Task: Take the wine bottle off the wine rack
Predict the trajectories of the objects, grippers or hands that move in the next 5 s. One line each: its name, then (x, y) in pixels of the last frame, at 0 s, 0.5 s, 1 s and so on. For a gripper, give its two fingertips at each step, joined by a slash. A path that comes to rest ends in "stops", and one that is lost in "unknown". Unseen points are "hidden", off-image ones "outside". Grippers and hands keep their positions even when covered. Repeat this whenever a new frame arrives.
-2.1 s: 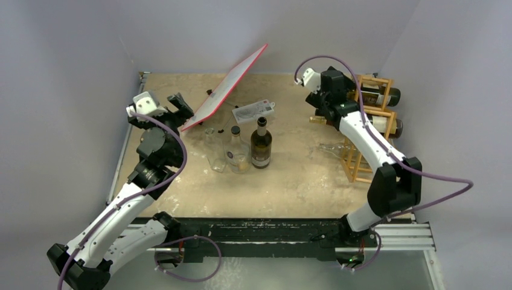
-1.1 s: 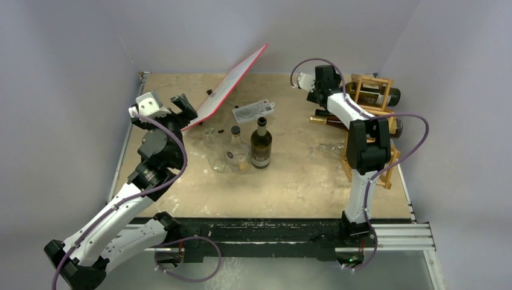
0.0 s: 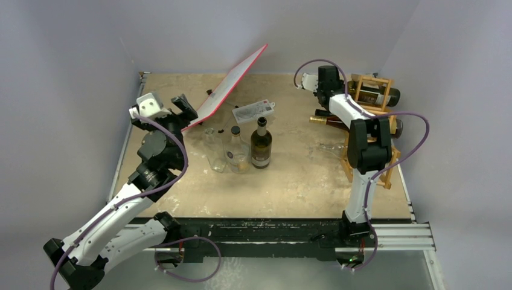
green wine bottle with dark label: (370, 95) (355, 92) (342, 89) (328, 86) (310, 87) (286, 96) (262, 109) (252, 115) stops
robot's right gripper: (338, 89)/(339, 83) (324, 88)/(325, 82) (312, 85)/(314, 79) (301, 80)/(304, 73) (294, 76)/(298, 70) (278, 83)/(283, 78) (255, 91)/(259, 86) (245, 100)/(248, 95) (243, 101)/(247, 96) (240, 98)/(246, 88) (258, 82)/(271, 68)

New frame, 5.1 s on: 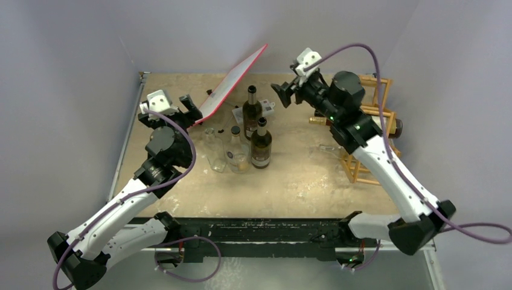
gold-foil wine bottle: (362, 124) (362, 124) (362, 124) (362, 124) (362, 124) (362, 124) (362, 124) (362, 124) (359, 125) (353, 125) (346, 124)
robot's left gripper: (162, 104)/(187, 95) (159, 105)/(184, 94) (157, 105)/(186, 94) (151, 108)/(179, 94) (152, 107)/(180, 94) (154, 107)/(183, 94) stops
robot's right gripper: (272, 83)/(289, 66) (305, 113)/(328, 94) (316, 127)/(333, 108) (322, 128)/(336, 109) (323, 130)/(334, 110) (329, 128)/(337, 114) (333, 124)/(337, 114) (332, 123)/(336, 114) (331, 125)/(335, 115) (322, 122)/(326, 112) (310, 115)/(315, 107)

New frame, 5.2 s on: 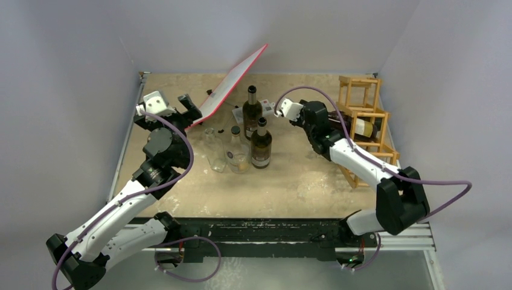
gold-foil wine bottle: (343, 124) (338, 126) (334, 126) (330, 126) (331, 126) (333, 128) (338, 128) (353, 130) (362, 131) (357, 131) (341, 131)
green wine bottle with cream label: (348, 119) (346, 120) (343, 120) (340, 120) (338, 120) (336, 121) (338, 122) (352, 124) (364, 128) stops
wooden wine rack: (365, 132) (364, 132) (361, 132) (359, 132) (357, 132) (355, 134) (357, 135) (370, 137) (381, 140) stops
clear glass bottle: (350, 156) (350, 157) (349, 158) (348, 158) (347, 159) (347, 161) (349, 163) (357, 164) stops
robot's left gripper: (157, 106)/(186, 94) (158, 106)/(186, 94) (158, 106)/(186, 94) (158, 105)/(187, 94) (189, 88)/(218, 88) (231, 109)/(251, 119) (240, 113)/(260, 119) (232, 98)/(256, 104) (208, 87)/(237, 90) (183, 98)/(213, 96) (181, 98)/(211, 96)
robot's right gripper: (309, 114)/(314, 106) (306, 125)/(308, 116) (298, 128)/(300, 119) (294, 127)/(296, 117) (297, 123)/(301, 114) (296, 127)/(300, 118) (302, 124)/(307, 115) (318, 118)/(324, 110) (331, 117)/(338, 109) (320, 124)/(324, 115) (309, 128)/(311, 119)

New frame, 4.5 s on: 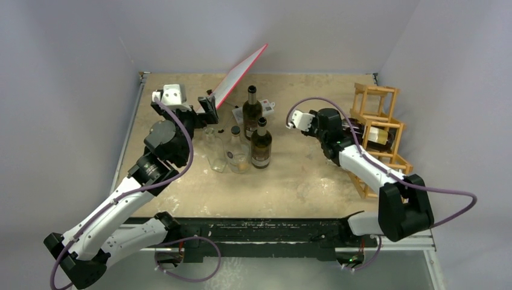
gold-foil wine bottle: (357, 131) (340, 131) (331, 130) (327, 129) (325, 128) (308, 129) (306, 127) (297, 126) (287, 127) (273, 128) (269, 127)
robot's right gripper: (320, 124)/(324, 116) (308, 128)/(311, 119) (303, 127)/(305, 118) (297, 124)/(300, 116) (293, 124)/(296, 115) (289, 125)/(293, 117) (295, 121)/(301, 113) (288, 112)/(295, 105) (277, 107)/(284, 101) (261, 110)/(268, 103) (259, 111)/(265, 105)

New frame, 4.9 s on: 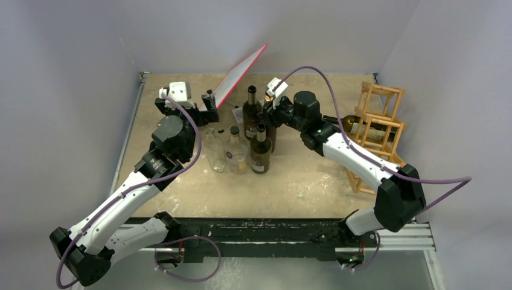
green wine bottle with cream label: (361, 127) (361, 127) (361, 127) (361, 127) (361, 127) (361, 127) (361, 127) (361, 128) (360, 128) (352, 121) (342, 111)
clear glass bottle: (358, 161) (358, 161) (358, 161) (358, 161) (358, 161) (358, 161) (358, 161) (350, 160) (348, 161) (347, 160) (346, 157)
robot's right gripper: (258, 112)/(265, 105) (257, 93)/(269, 81) (267, 80)/(288, 63) (299, 95)/(328, 87) (314, 113)/(338, 102) (324, 122)/(337, 106) (329, 126)/(336, 112) (335, 120)/(338, 115) (333, 122)/(336, 116) (325, 109)/(328, 104) (317, 100)/(321, 95)

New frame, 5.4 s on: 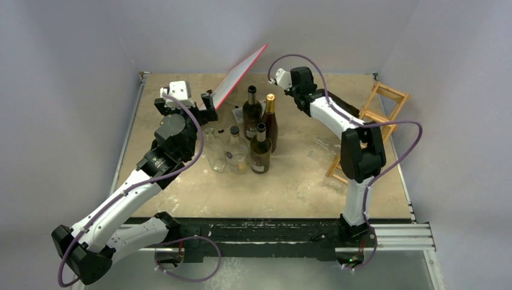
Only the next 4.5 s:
green wine bottle with cream label: (334, 104) (321, 95) (303, 101) (287, 103) (278, 101) stops
robot's right gripper: (308, 90)/(311, 85) (303, 79)/(308, 74) (293, 79)/(299, 74) (283, 83)/(289, 80) (275, 85)/(280, 82) (269, 84)/(281, 77) (277, 80)/(293, 71) (295, 101)/(318, 97) (292, 131)/(314, 134) (310, 139)/(335, 145)

